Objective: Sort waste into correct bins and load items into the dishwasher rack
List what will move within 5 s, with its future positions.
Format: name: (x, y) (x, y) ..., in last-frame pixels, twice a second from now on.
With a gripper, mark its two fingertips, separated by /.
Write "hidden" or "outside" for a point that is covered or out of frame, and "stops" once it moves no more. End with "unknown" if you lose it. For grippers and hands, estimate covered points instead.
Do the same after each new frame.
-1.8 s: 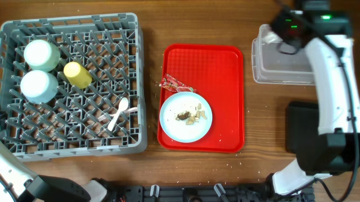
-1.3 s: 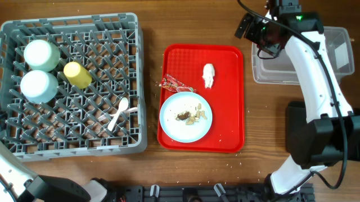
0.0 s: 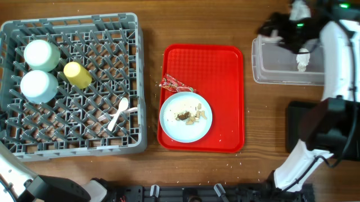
red snack wrapper: (177, 85) (177, 85) (178, 85) (237, 73) (285, 63) stops
light blue plate: (186, 117) (186, 117) (186, 117) (186, 117) (186, 115) (189, 105) (193, 95) (195, 88) (193, 88) (193, 88) (209, 98)
food scraps and rice: (190, 116) (190, 116) (190, 116) (190, 116) (191, 114) (194, 105) (197, 97) (200, 90) (199, 90) (200, 90) hidden
robot's right gripper: (248, 34)/(268, 42) (171, 87)/(189, 76) (180, 86)/(183, 84) (274, 31)/(274, 31) (254, 40)/(272, 54) (192, 96)/(206, 93) (208, 92)/(214, 93) (208, 81)/(217, 85) (174, 99)/(193, 92) (174, 106)/(175, 105) (185, 104)/(186, 104)

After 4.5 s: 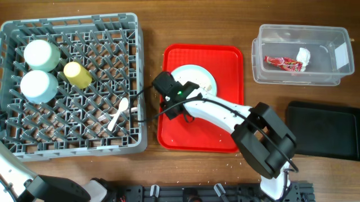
light blue plate: (193, 88) (209, 98) (224, 98) (258, 96) (327, 102) (344, 115) (333, 108) (334, 107) (330, 104) (285, 86) (137, 33)
food scraps and rice: (200, 90) hidden (232, 100) hidden (327, 115) (342, 127) (330, 128) (330, 132) stops
robot's right gripper: (174, 106)/(175, 105) (185, 104)/(186, 104) (198, 100)/(198, 100) (232, 85)/(233, 85) (311, 77)/(311, 77) (347, 88)/(347, 88) (342, 82)/(342, 82) (345, 88)/(345, 88) (346, 82)/(346, 83) (321, 56)/(321, 56) (130, 25)/(130, 25)

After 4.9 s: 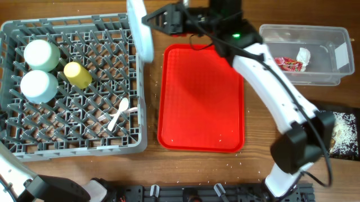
light blue plate: (139, 28) (128, 51) (121, 50) stops
robot's left gripper: outside outside outside outside outside outside outside (67, 116)/(80, 91) (90, 122)/(115, 112) (86, 103)/(114, 100) (92, 108)/(121, 105)
robot's right gripper: (143, 20)/(143, 20) (121, 37)/(123, 38) (219, 54)/(253, 62) (256, 116)/(294, 117) (243, 109)/(274, 96) (247, 107)/(278, 99) (251, 105)/(283, 100) stops

